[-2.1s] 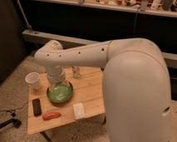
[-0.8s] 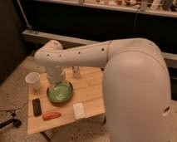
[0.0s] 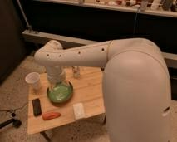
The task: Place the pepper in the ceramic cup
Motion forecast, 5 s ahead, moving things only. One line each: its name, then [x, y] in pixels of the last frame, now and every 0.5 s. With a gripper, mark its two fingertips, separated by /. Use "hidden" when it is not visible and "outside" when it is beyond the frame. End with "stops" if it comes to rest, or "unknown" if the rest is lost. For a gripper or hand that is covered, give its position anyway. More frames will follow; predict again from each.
robot's right gripper: [52, 92]/[68, 85] [52, 92]/[68, 85] [52, 92]/[68, 85] [52, 92]/[68, 85] [52, 92]/[68, 85] [52, 92]/[68, 85] [52, 92]/[68, 85] [52, 91]/[68, 85] [45, 94]/[60, 84] [43, 98]/[55, 85] [48, 104]/[58, 91]

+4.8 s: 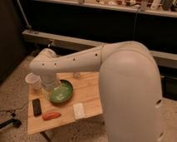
robot's right gripper: [47, 100]/[59, 87] [45, 109]/[54, 95] [46, 112]/[54, 97] [45, 116]/[52, 101] [45, 119]/[52, 104] [45, 116]/[51, 102] [43, 118]/[48, 104] [42, 121]/[46, 107] [43, 123]/[46, 109] [43, 125]/[47, 111] [43, 125]/[45, 111]

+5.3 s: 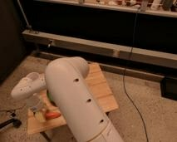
red pepper: [51, 116] [51, 114] [45, 105] [35, 90] [29, 85] [24, 80] [23, 76] [24, 74] [27, 74] [31, 75] [31, 76]
robot's right gripper: [44, 123]/[46, 112] [47, 117]/[47, 116] [36, 105]/[36, 104] [26, 88]/[27, 87] [19, 83]/[20, 81] [17, 78]/[18, 77] [16, 74]/[16, 73] [17, 72]/[17, 71] [20, 69]/[20, 68] [25, 74]/[26, 73] [26, 75]/[27, 74]

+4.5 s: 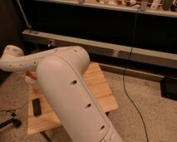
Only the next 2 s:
robot's right gripper: [25, 74]/[26, 73] [26, 75]/[27, 74] [24, 74]/[24, 73] [22, 75]/[23, 74] [20, 75]/[21, 74]

